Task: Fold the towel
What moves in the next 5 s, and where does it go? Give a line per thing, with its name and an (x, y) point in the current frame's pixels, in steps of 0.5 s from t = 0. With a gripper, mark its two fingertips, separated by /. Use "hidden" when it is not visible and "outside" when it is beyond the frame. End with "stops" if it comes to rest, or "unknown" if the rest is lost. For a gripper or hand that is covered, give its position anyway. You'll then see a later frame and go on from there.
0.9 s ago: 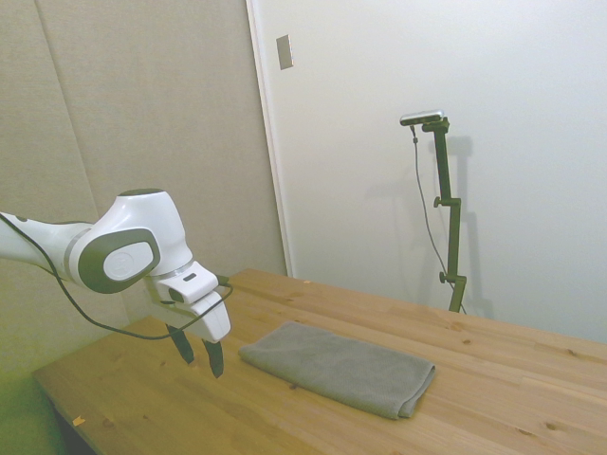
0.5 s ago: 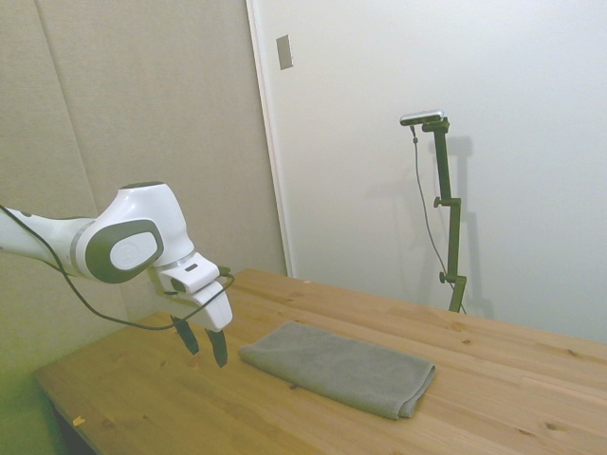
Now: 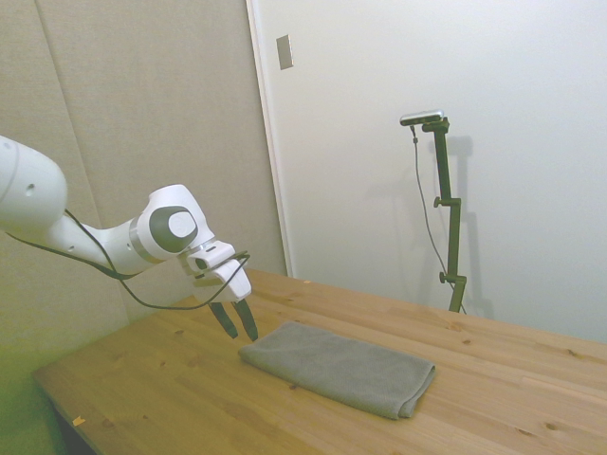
gray towel: (341, 368) (341, 368) (341, 368) (341, 368) (342, 367) (342, 367) (342, 368) (343, 366) (346, 363) (360, 365) (375, 370)
gripper: (255, 336)/(237, 334) (262, 323)/(248, 327) (260, 326)/(247, 333) (265, 333)/(253, 340) (285, 341)/(272, 346) (283, 347)/(269, 350) (277, 348)/(269, 350) (275, 340)/(274, 341) (295, 325)/(295, 325) (331, 333)/(331, 333) (363, 352)/(363, 352)

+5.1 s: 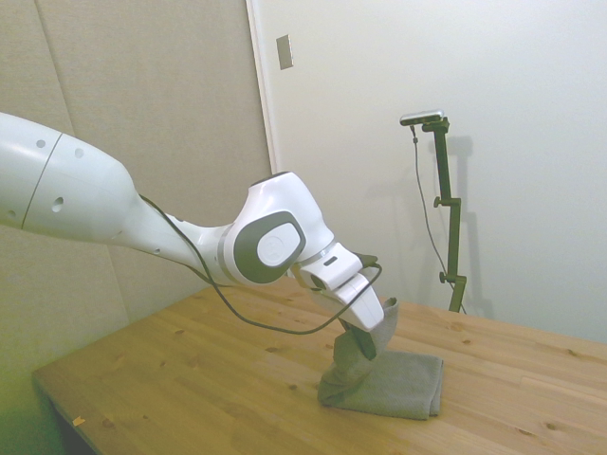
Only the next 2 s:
gray towel: (378, 372) (382, 374) (388, 378) (393, 381) (395, 382)
gripper: (369, 354)/(368, 354) (382, 348)/(381, 347) (403, 365)/(402, 365) (405, 368)/(399, 364) (412, 371)/(393, 358)

